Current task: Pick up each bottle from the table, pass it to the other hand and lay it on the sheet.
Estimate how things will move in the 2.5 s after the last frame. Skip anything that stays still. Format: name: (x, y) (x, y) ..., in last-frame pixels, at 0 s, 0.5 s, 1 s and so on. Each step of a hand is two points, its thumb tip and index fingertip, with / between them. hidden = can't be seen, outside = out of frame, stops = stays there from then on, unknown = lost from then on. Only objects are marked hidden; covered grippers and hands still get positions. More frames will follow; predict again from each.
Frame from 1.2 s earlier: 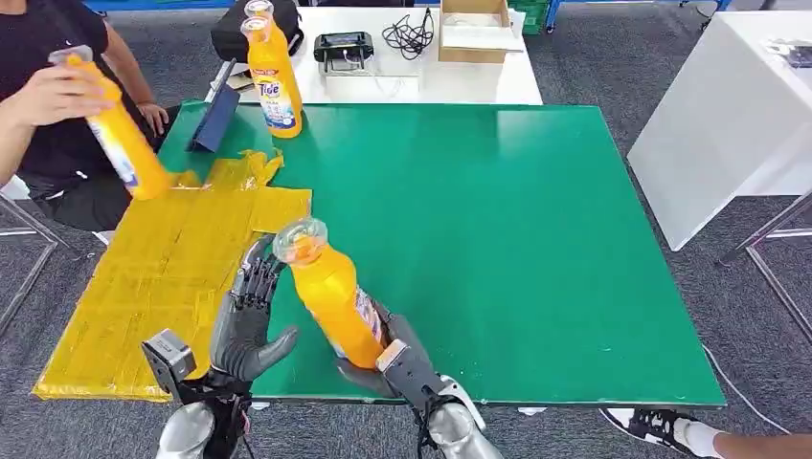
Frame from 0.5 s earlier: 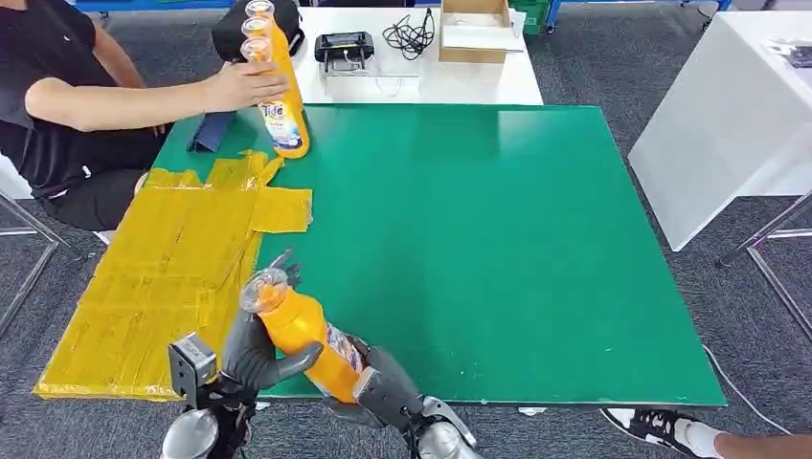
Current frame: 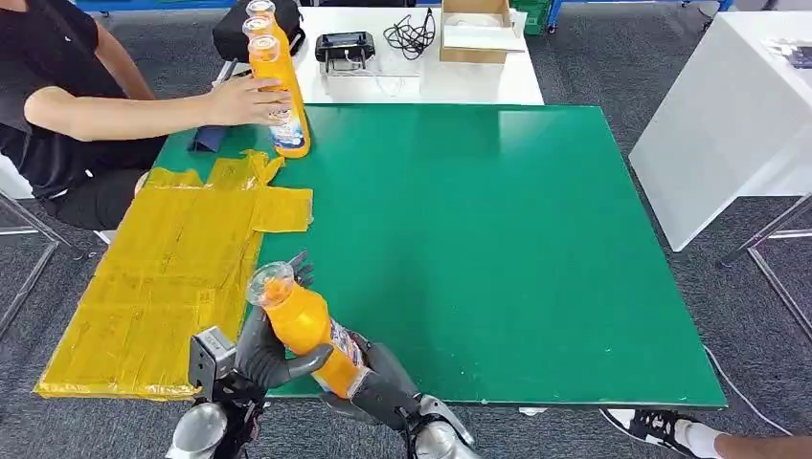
orange detergent bottle: (312, 333) (311, 327) (309, 320) (291, 305) (217, 292) (188, 291)
left robot hand: (330, 349)/(311, 266) (333, 342)/(307, 271) (336, 335)/(303, 276) (326, 320)/(293, 268) (265, 297)/(255, 245) (242, 295)/(236, 239)
right robot hand: (322, 396)/(332, 326) (326, 376)/(339, 300) (330, 356)/(345, 275) (347, 333)/(360, 249) (407, 311)/(394, 231) (430, 305)/(406, 228)
human hand on the left: (256, 76)/(282, 81) (224, 102)/(242, 109) (192, 128)/(203, 137) (167, 148)/(172, 160) stops

